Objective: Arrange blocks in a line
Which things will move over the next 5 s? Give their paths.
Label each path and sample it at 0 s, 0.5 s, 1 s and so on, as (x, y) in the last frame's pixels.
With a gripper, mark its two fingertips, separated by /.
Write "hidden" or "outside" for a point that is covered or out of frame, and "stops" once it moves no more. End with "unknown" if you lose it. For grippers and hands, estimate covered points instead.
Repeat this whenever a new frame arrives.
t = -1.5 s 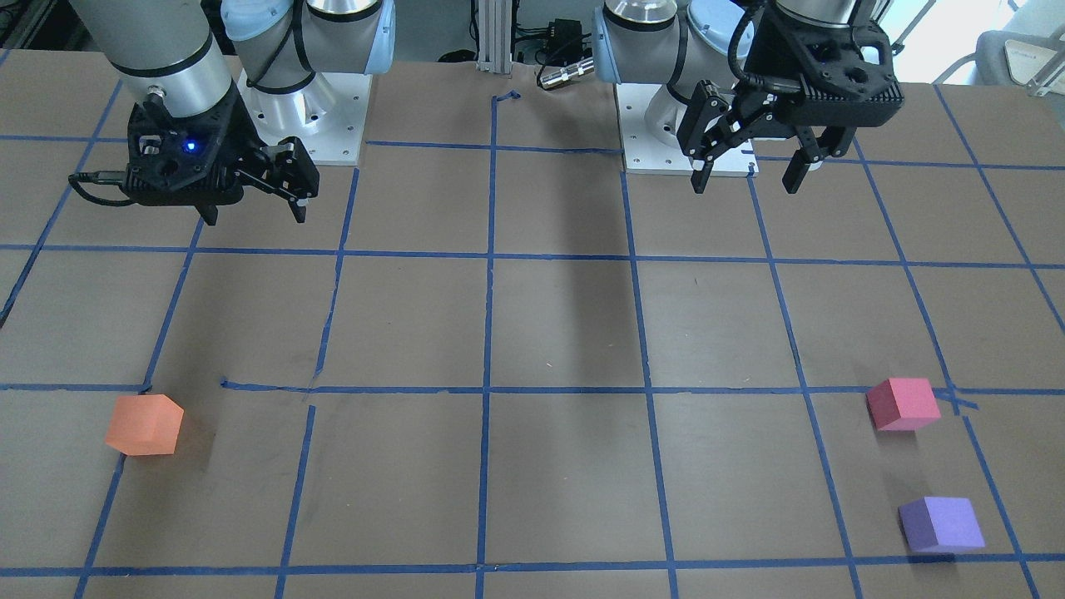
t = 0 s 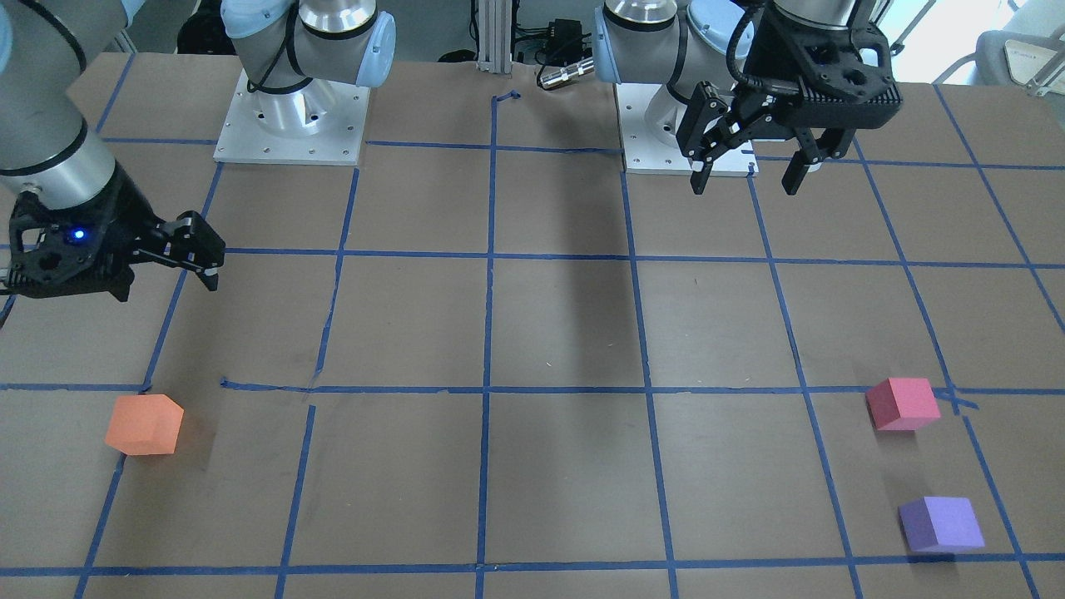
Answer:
orange block: (145, 424) (145, 424) (145, 424) (145, 424) (145, 424) (145, 424) (145, 424) (150, 425) (204, 434) (358, 460) (497, 484)
robot's right gripper: (214, 283)/(133, 292) (164, 359)/(82, 372) (148, 418)/(70, 428) (151, 429)/(78, 437) (147, 431)/(73, 438) (165, 427)/(96, 433) (182, 420)/(118, 425) (159, 414)/(117, 417) (230, 417)/(183, 418) (408, 450)/(363, 452) (524, 470)/(484, 473)

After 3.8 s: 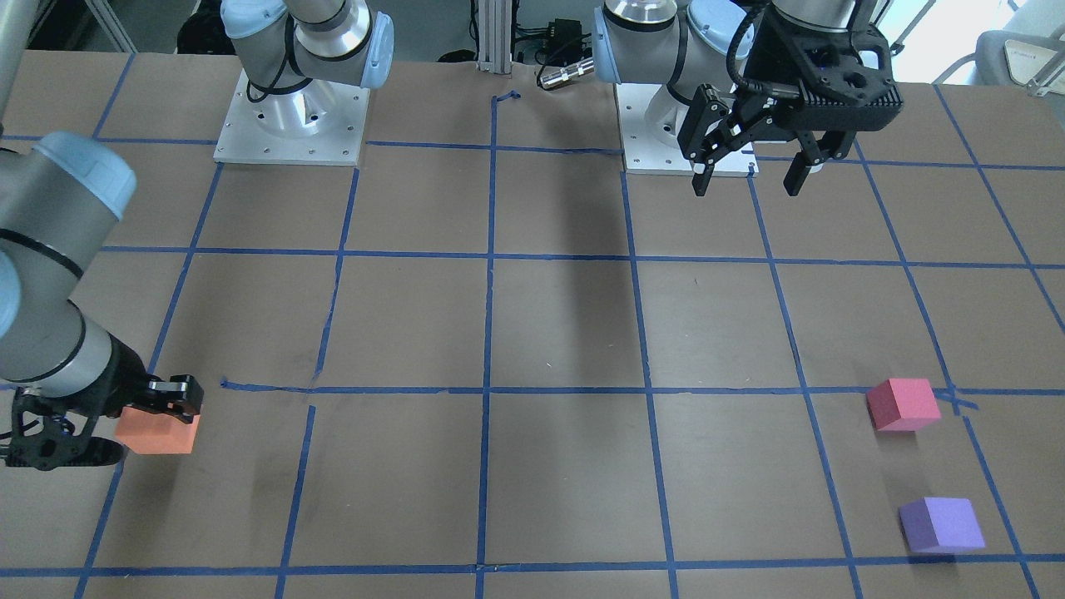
orange block: (158, 426) (312, 452) (465, 479) (508, 479) (523, 473) (529, 471) stops
robot's left gripper: (784, 191)/(701, 191) (786, 190)/(703, 190) (788, 189)/(704, 189) (789, 188)/(705, 188) (790, 187)/(707, 187) (786, 238)/(705, 240) (734, 359)/(659, 359) (620, 452)/(547, 450) (574, 483)/(506, 487) (549, 483)/(484, 487) (550, 483)/(494, 485)
robot's right gripper: (188, 414)/(142, 415) (358, 435)/(313, 435) (499, 470)/(458, 473) (545, 464)/(507, 468) (558, 450)/(498, 453) (532, 388)/(458, 388) (425, 293)/(336, 295) (345, 295)/(249, 303) (325, 285)/(232, 290) (296, 270)/(207, 268) (285, 238)/(197, 234)

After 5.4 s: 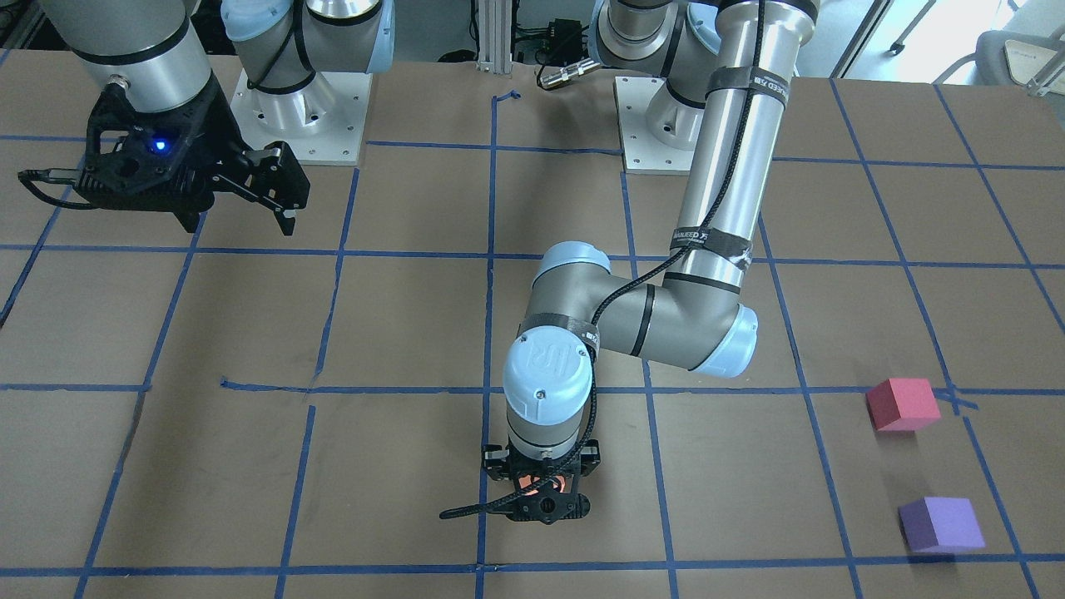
orange block: (539, 474) (678, 453) (814, 441) (880, 447) (930, 457) (955, 460) (953, 459) (943, 458) (936, 461) (929, 465) (923, 468)
robot's left gripper: (556, 478)/(519, 480) (675, 464)/(639, 465) (817, 450)/(780, 449) (913, 446)/(876, 448) (952, 472)/(913, 470) (963, 474)/(926, 471) (960, 472)/(925, 470) (950, 470)/(915, 469) (942, 473)/(908, 471) (931, 476)/(899, 475) (932, 480)/(899, 479)
robot's right gripper: (287, 228)/(200, 226) (293, 214)/(206, 213) (294, 198)/(209, 197) stops

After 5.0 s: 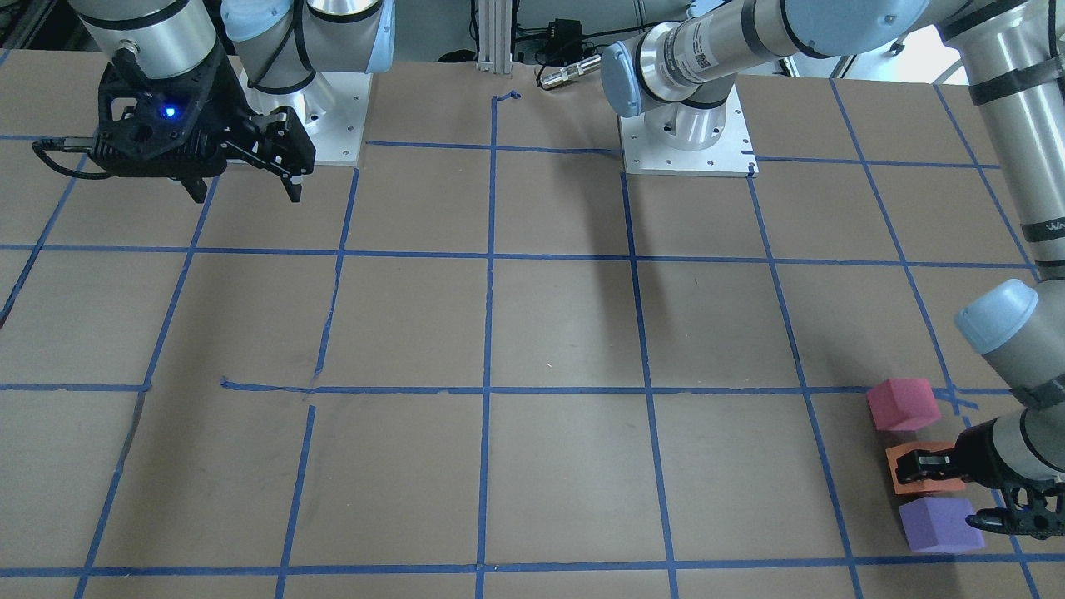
robot's left gripper: (931, 480)/(898, 478) (928, 482)/(895, 480) (931, 485)/(898, 484) (924, 485)/(891, 484) (934, 482)/(877, 478) (953, 480)/(892, 475) (978, 474)/(914, 471) (993, 466)/(925, 462) (1007, 438)/(931, 433) (967, 354)/(888, 354) (944, 244)/(863, 246)

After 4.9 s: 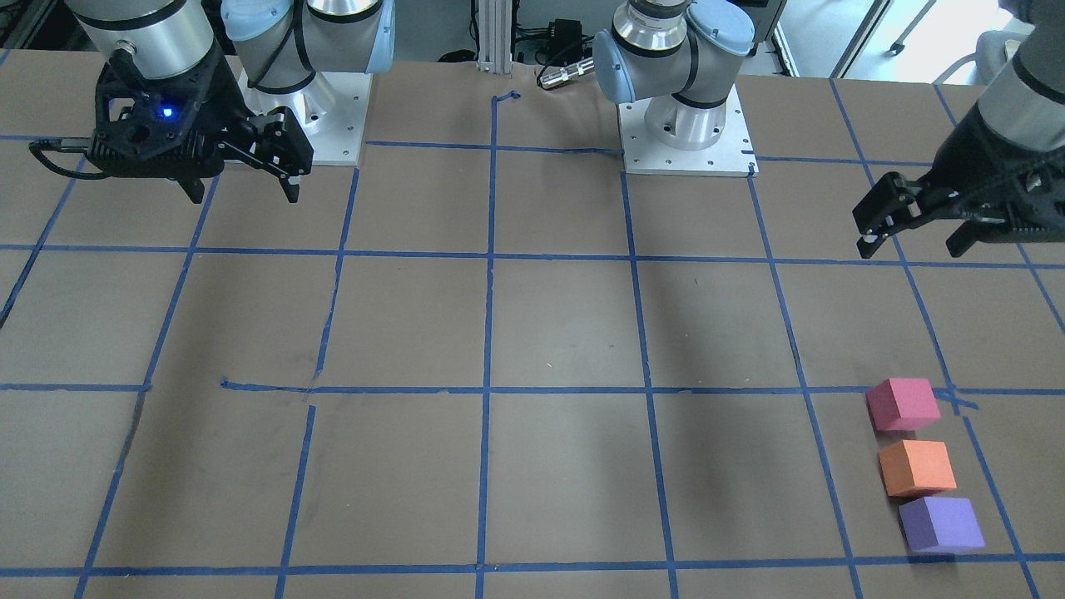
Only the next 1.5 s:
robot's left gripper: (946, 253)/(864, 254) (915, 231)/(835, 239) (787, 228)/(705, 232) (759, 218)/(676, 218)

